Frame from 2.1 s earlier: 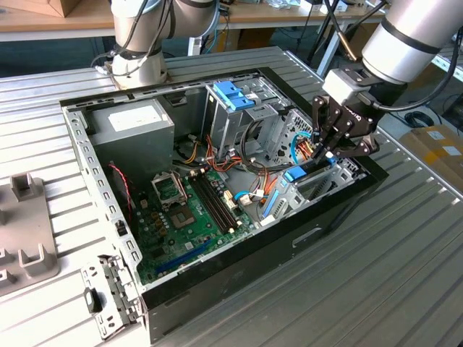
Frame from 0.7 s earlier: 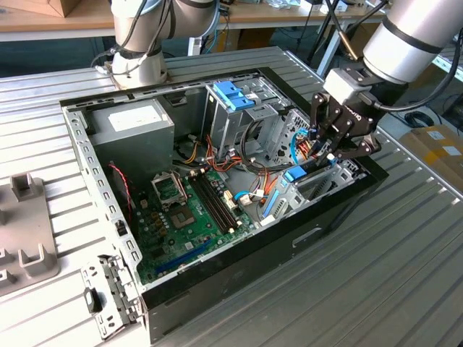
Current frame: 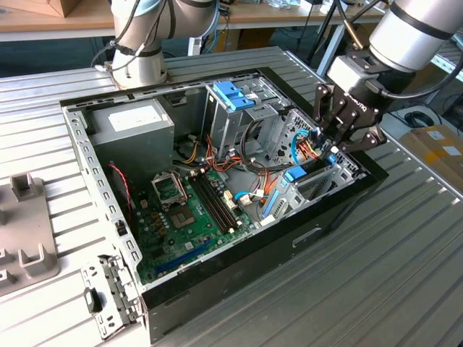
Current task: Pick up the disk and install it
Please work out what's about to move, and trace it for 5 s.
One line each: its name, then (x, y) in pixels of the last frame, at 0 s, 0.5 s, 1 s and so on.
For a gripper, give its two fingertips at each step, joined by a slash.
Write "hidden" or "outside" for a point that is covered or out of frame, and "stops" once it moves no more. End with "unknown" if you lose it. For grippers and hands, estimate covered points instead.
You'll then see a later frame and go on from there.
black two-finger gripper: (310, 142)/(322, 158) (314, 146)/(320, 155) (317, 149)/(320, 153) (320, 148)/(323, 151) (323, 147)/(326, 150) (326, 146)/(328, 149) (327, 145)/(330, 148) (328, 145)/(331, 147) (328, 145)/(331, 147) (326, 142)/(334, 151) (324, 138)/(337, 155)

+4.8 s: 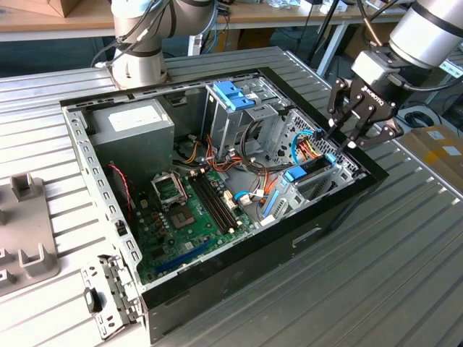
black two-finger gripper: (325, 139)/(336, 155) (324, 138)/(337, 156) (324, 137)/(338, 156) (324, 136)/(339, 155) (323, 135)/(338, 155) (323, 134)/(336, 154) (322, 133)/(335, 153) (320, 131)/(334, 151) stops

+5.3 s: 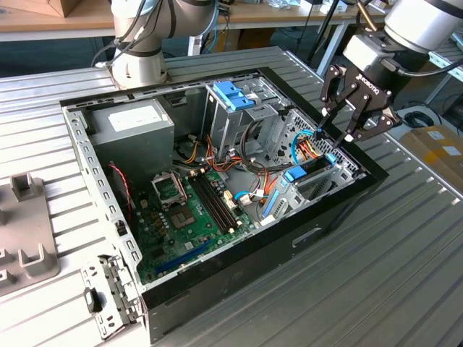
black two-finger gripper: (318, 128)/(333, 147) (316, 128)/(331, 148) (314, 128)/(329, 148) (312, 128)/(327, 148) (312, 129)/(325, 147) stops

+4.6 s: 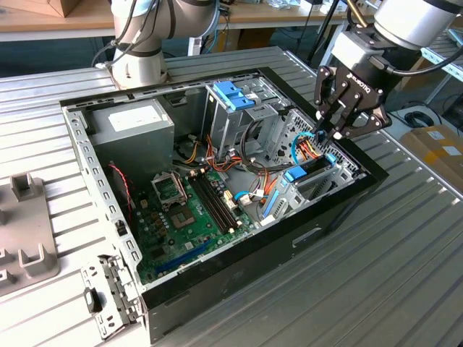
black two-finger gripper: (311, 132)/(323, 146) (312, 134)/(322, 145) (313, 135)/(321, 145) (314, 137)/(320, 144) (315, 138)/(319, 143) (316, 140)/(320, 145) (316, 142)/(320, 147) (317, 144)/(321, 149) (317, 146)/(321, 151) stops

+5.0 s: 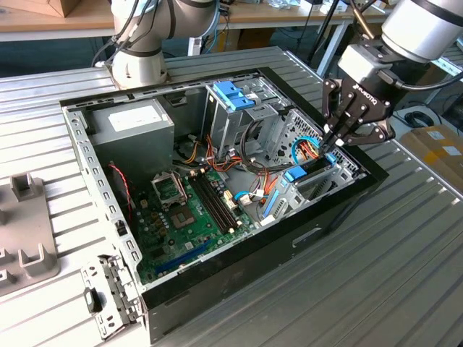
black two-finger gripper: (318, 148)/(322, 153) (318, 149)/(322, 154) (318, 150)/(322, 155) (318, 151)/(321, 156) (317, 153)/(320, 158) (315, 153)/(319, 158) (312, 153)/(316, 158) (310, 154)/(314, 159) (308, 157)/(312, 162) stops

